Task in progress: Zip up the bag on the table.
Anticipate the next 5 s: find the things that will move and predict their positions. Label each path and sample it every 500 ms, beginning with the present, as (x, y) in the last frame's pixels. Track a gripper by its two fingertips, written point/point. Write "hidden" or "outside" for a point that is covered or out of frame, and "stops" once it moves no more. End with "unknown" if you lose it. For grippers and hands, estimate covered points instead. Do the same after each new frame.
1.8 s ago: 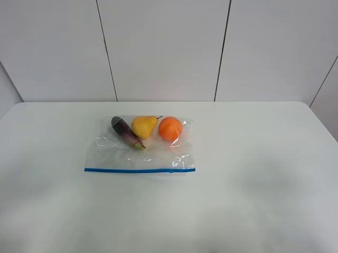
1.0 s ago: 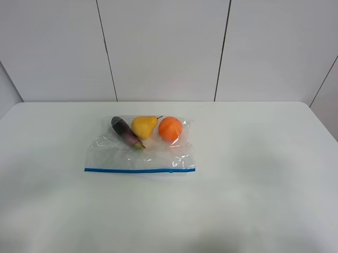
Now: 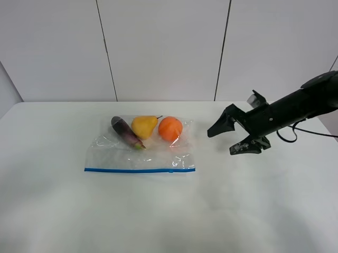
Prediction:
clear zip bag with blue zipper holding produce: (140, 144) (140, 144) (140, 144) (140, 144) (140, 143) (140, 142) (140, 142) (139, 135) (137, 126) (136, 123) (135, 123)
right gripper: (208, 135)/(230, 153) (181, 151)/(204, 164) (167, 154)/(189, 166) (166, 158)/(186, 170) (171, 163)/(182, 172) (174, 166)/(179, 170) (175, 167)/(178, 170) (170, 153)/(172, 155) (164, 135)/(166, 138) (161, 129)/(164, 132) (160, 127)/(162, 130)

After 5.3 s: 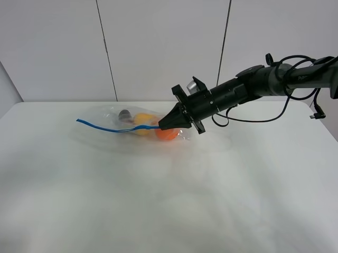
left gripper: outside outside outside (69, 84)/(77, 122) (123, 101)/(130, 138) (144, 113)/(150, 146) (145, 119)/(149, 139) (146, 124)/(148, 133) (146, 124)/(148, 130) (146, 125)/(147, 127) (126, 115)/(127, 117)

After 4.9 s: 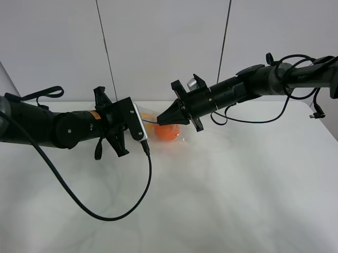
clear zip bag with blue zipper holding produce: (134, 122) (131, 123) (129, 123) (128, 123) (128, 123) (128, 125) (128, 126) stops
left gripper: (130, 116)/(131, 119) (106, 108)/(106, 110) (87, 103)/(87, 105) (75, 101)/(75, 103) (65, 99)/(69, 105) (52, 88)/(68, 109) (30, 85)/(59, 100) (25, 98)/(61, 101) (13, 105)/(51, 108) (0, 112)/(41, 115) outside

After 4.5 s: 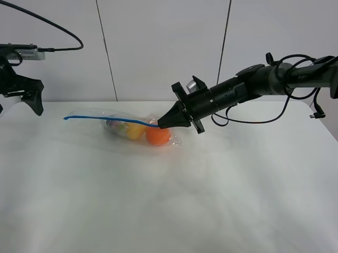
clear zip bag with blue zipper holding produce: (127, 128) (127, 128) (127, 129) (127, 130) (129, 134) (131, 138) (135, 144) (139, 150) (143, 156) stops
right gripper: (158, 124)/(160, 128) (158, 125)/(160, 128) (158, 126)/(160, 129) (158, 126)/(162, 130) (158, 126)/(169, 134) (157, 126)/(176, 138) (179, 123)/(203, 133) (214, 119)/(243, 125) (248, 115)/(283, 116) (285, 178)/(329, 172) (317, 205)/(337, 207)

